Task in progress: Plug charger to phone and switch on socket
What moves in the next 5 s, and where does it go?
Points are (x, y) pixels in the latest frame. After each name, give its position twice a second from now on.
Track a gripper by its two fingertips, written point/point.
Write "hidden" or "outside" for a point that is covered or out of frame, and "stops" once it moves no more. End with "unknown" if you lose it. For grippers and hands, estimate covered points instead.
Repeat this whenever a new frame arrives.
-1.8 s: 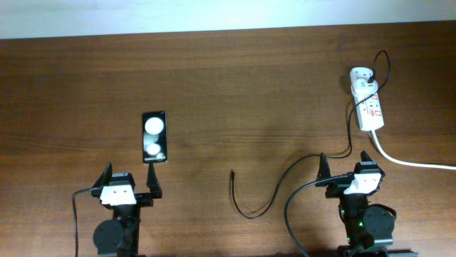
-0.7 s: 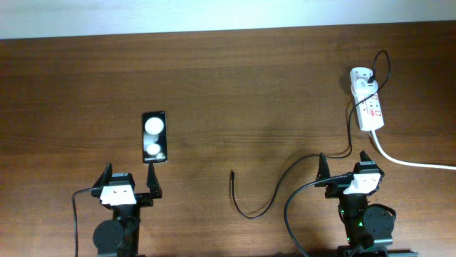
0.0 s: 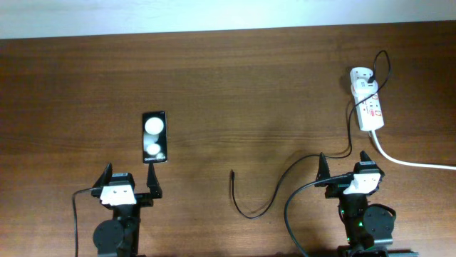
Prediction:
robot's left gripper: (111, 165)/(149, 162) (104, 155)/(145, 152) (118, 123)/(153, 121) (124, 130)/(158, 127) (140, 138)/(171, 134) (139, 140)/(170, 136) (139, 138)/(170, 134) (139, 139)/(170, 135) (141, 139)/(168, 135) stops

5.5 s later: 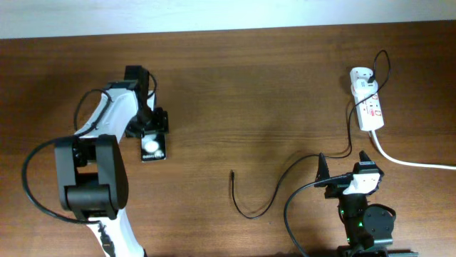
black Galaxy phone: (152, 134) (186, 109) (208, 98) (209, 95) (210, 97) (213, 103) (214, 101) (215, 94) (217, 94) (240, 102) (257, 111)
robot's left gripper: (142, 138)/(165, 135) (184, 118)/(199, 108) (208, 106)/(209, 83) (209, 105)/(208, 77) (208, 107)/(208, 80) (210, 109)/(216, 96) (211, 106)/(217, 93) (211, 98)/(217, 83) (205, 102)/(214, 83) (235, 108)/(246, 88) (249, 119)/(261, 97)
robot's right gripper: (322, 154)/(360, 152) (322, 154)/(360, 152) (322, 154)/(360, 152) (322, 154)/(360, 152) (322, 154)/(360, 152) (322, 154)/(360, 152) (321, 154)/(358, 152) (303, 158)/(335, 148) (267, 121)/(285, 108) (256, 122)/(274, 120) (258, 120)/(276, 119)

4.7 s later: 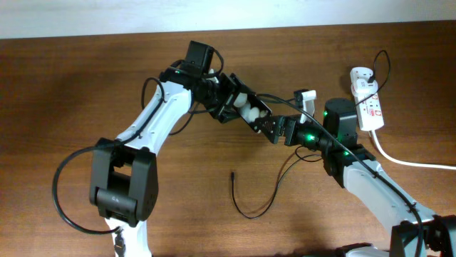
black Galaxy phone: (249, 106) (262, 114) (264, 117) (266, 119) (269, 110) (274, 95) (279, 81) (275, 81) (272, 81) (246, 82) (186, 79)
robot's left gripper: (239, 112)/(252, 92) (256, 123)/(268, 101) (260, 126)/(271, 104) (258, 130)/(270, 107) (258, 134)/(274, 103) (242, 103)/(257, 75) (255, 74)/(267, 46) (260, 68)/(269, 48) (265, 58)/(265, 57) (233, 48)/(233, 47) (182, 50)/(182, 49)
robot's right gripper: (256, 121)/(274, 120) (258, 118)/(277, 118) (255, 120)/(272, 122) (262, 120)/(269, 121) (270, 120)/(270, 120) (286, 101)/(286, 101) (282, 82)/(282, 82) (275, 78)/(275, 79) (272, 80)/(272, 81) (279, 64)/(266, 91) (255, 100)/(271, 121)

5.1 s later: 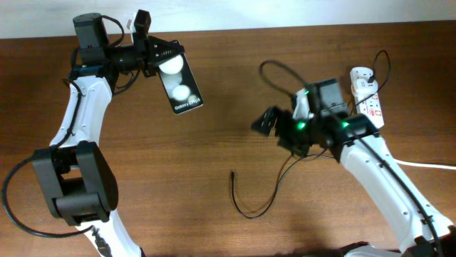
black Galaxy phone: (177, 79) (161, 74) (147, 74) (145, 74) (143, 74) (142, 74) (157, 75) (187, 74) (189, 73) stops
black charger cable: (314, 155) (314, 155) (314, 155) (314, 155) (314, 155) (313, 151) (305, 136) (299, 124) (298, 121) stops
robot's left gripper: (183, 50)/(183, 49) (152, 46)/(151, 45) (150, 46)/(150, 46) (150, 47)/(150, 46) (144, 46)/(143, 46) (144, 46)/(143, 46) (146, 47)/(146, 46) (193, 46)/(193, 46) (193, 45)/(193, 45) (188, 43)/(188, 42) (193, 44)/(193, 43)
robot's right gripper: (253, 124)/(278, 140) (233, 172)/(266, 175) (222, 184)/(248, 184) (235, 181)/(238, 181) (235, 178)/(235, 178) (236, 179)/(236, 180) (210, 132)/(210, 132) (204, 123)/(204, 123) (203, 120)/(204, 120) (208, 110)/(208, 110) (206, 111)/(206, 111)

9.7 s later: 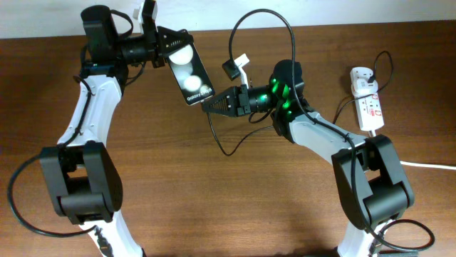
black Galaxy phone: (189, 68) (190, 72) (179, 70) (180, 92) (201, 113) (218, 123) (226, 130) (227, 134) (226, 136) stops
black charger cable: (297, 118) (296, 119) (291, 120) (290, 129) (296, 136) (302, 138) (305, 140) stops
robot's left gripper: (193, 40)/(193, 39) (194, 42)/(194, 42) (177, 42)/(177, 41) (180, 68)/(180, 68) (211, 95)/(212, 94) (229, 99)/(229, 98) (236, 113)/(237, 113) (229, 117)/(247, 104) (217, 123)/(240, 106) (212, 127)/(234, 108) (181, 87)/(214, 87)
robot's right gripper: (204, 107)/(204, 107) (202, 104)/(202, 105) (225, 87)/(231, 99) (253, 97)/(277, 104) (256, 95)/(282, 103) (256, 96)/(282, 104) (256, 96)/(282, 104) (256, 96)/(282, 104) (256, 96)/(282, 104) (256, 96)/(282, 104) (257, 100)/(284, 107)

